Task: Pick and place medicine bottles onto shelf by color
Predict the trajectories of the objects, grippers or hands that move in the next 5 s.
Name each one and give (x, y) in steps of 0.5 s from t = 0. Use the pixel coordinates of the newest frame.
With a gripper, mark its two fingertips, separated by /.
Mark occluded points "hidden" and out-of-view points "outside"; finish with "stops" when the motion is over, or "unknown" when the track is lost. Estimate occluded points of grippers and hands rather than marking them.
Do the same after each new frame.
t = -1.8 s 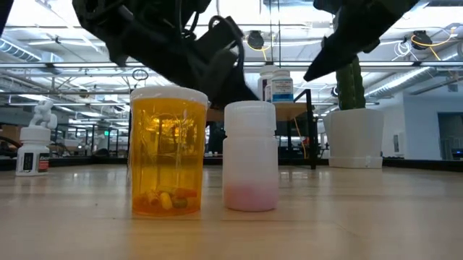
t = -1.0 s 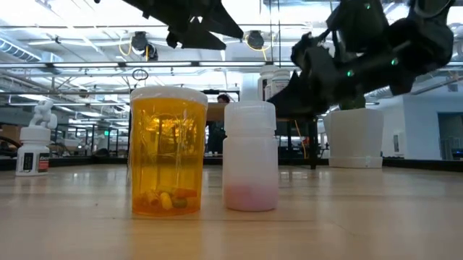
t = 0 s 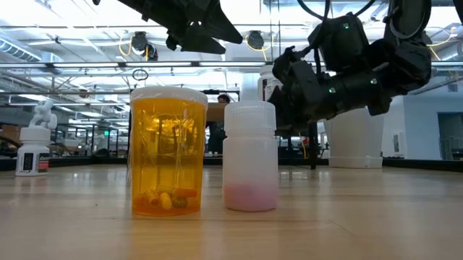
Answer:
small amber pill bottle: hidden hidden hidden hidden hidden hidden (270, 154) (270, 154) (270, 154) (269, 151) (238, 94)
robot's left gripper: (226, 51)/(242, 41) (226, 54)/(241, 44) (225, 108)/(239, 107) (223, 128)/(234, 129) (220, 141)/(231, 143) (218, 91)/(228, 86) (246, 109)/(261, 103) (259, 118)/(278, 109) (263, 138)/(280, 135) (267, 134)/(277, 132) (238, 73)/(247, 69)
robot's right gripper: (243, 145)/(243, 145) (253, 166)/(253, 166) (258, 173)/(258, 173) (259, 174)/(259, 174) (259, 175)/(259, 175) (254, 131)/(253, 131) (275, 78)/(275, 84) (299, 63)/(298, 72) (300, 59)/(298, 69) (300, 59)/(299, 69) (313, 19)/(306, 37)

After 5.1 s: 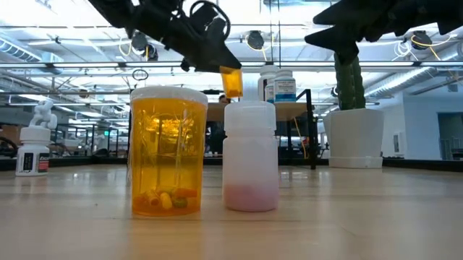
small amber pill bottle: (231, 79) (241, 84) (243, 95) stops
robot's left gripper: (232, 72)/(240, 67) (241, 79)/(250, 76) (244, 94)/(253, 91) (242, 86)/(257, 79) (273, 0)/outside outside (348, 30)/(370, 14) (347, 34)/(371, 13) (316, 33)/(333, 17) (306, 44)/(324, 28) (313, 34)/(328, 16)
robot's right gripper: (313, 21)/(306, 39) (310, 26)/(303, 44) (315, 34)/(308, 51) (320, 25)/(310, 42) outside/(340, 1) (408, 62)/(365, 74) outside/(440, 102) outside outside outside outside

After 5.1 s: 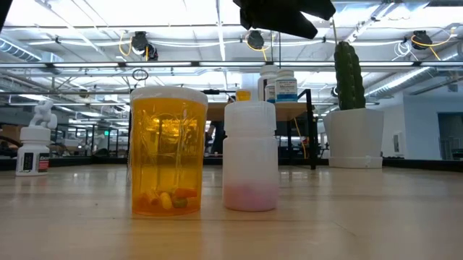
white melatonin bottle with blue label: hidden hidden (462, 144) (462, 144) (461, 144) (461, 144) (456, 144) (452, 145) (400, 125) (317, 91) (249, 69)
robot's left gripper: (313, 34)/(328, 16) (312, 36)/(328, 18) (312, 37)/(328, 19) (320, 45)/(337, 29) (411, 13)/outside (462, 54)/outside outside outside (411, 90)/(431, 77) (288, 7)/outside (250, 72)/(259, 70)
robot's right gripper: outside outside outside outside (445, 155)/(405, 153) (438, 156)/(402, 154) (439, 159)/(403, 156) (445, 164)/(407, 162) (446, 164)/(408, 162) (445, 161)/(409, 163) (443, 158)/(408, 161)

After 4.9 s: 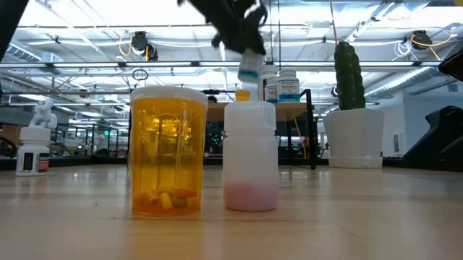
white melatonin bottle with blue label: (251, 64) (242, 90) (241, 92) (240, 92) (241, 92) (241, 92) (242, 92) (246, 92) stops
robot's left gripper: (257, 58)/(265, 56) (245, 89)/(253, 86) (244, 89)/(256, 84) (241, 84)/(258, 77) (230, 70)/(246, 66) (215, 89)/(225, 90) (222, 105)/(231, 107) (222, 105)/(231, 106) (224, 78)/(234, 77) (237, 39)/(247, 34) (186, 7)/outside
robot's right gripper: (444, 159)/(408, 161) (443, 160)/(409, 163) (443, 159)/(409, 163) (443, 160)/(409, 163) (449, 163)/(412, 166) (450, 164)/(412, 166) (449, 164)/(412, 166) (449, 163)/(412, 166) (414, 157)/(390, 158) (391, 148)/(367, 156) (298, 65)/(261, 88)

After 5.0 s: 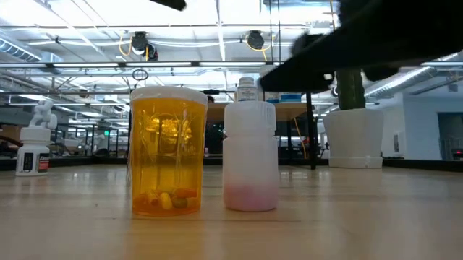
translucent white bottle with pink pills: (250, 157) (250, 157) (250, 155) (246, 56) (247, 70) (247, 84) (251, 88) (254, 91) stops
robot's left gripper: (186, 7)/outside outside outside (186, 3)/(194, 1) (177, 64)/(186, 67) (193, 65)/(201, 66) (193, 64)/(202, 66) (193, 62)/(201, 63) (197, 35)/(198, 26) (213, 30)/outside (199, 102)/(155, 81)
robot's right gripper: (298, 65)/(261, 88) (245, 105)/(226, 123) (239, 122)/(232, 129) (239, 37)/(240, 47) (240, 71)/(245, 74) (243, 74)/(248, 75) (243, 74)/(249, 75) (239, 65)/(245, 67) (241, 3)/(241, 9) outside/(269, 16) outside/(300, 17)

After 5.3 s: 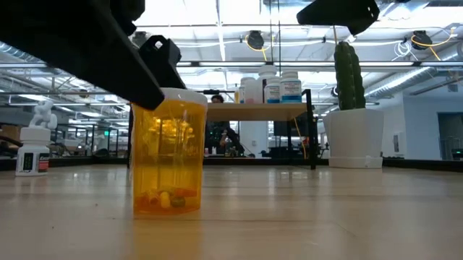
amber capsule bottle with white cap: (169, 151) (186, 130) (223, 85) (232, 62) (219, 77) (224, 95) stops
robot's left gripper: (195, 118)/(155, 102) (193, 120)/(169, 107) (232, 71)/(234, 57) (230, 55)/(238, 51) (217, 76)/(224, 73) (223, 96)/(231, 94) (220, 86)/(233, 82) (224, 52)/(236, 40) (232, 41)/(246, 27) (236, 33)/(251, 17) (236, 37)/(253, 22)
robot's right gripper: outside/(298, 19) outside/(296, 14) (315, 89)/(309, 93) (324, 144)/(323, 141) (331, 157)/(329, 153) (331, 154)/(328, 152) (334, 156)/(329, 155) (332, 153)/(328, 153) (333, 131)/(325, 135) (332, 126)/(323, 130) (332, 126)/(323, 131)

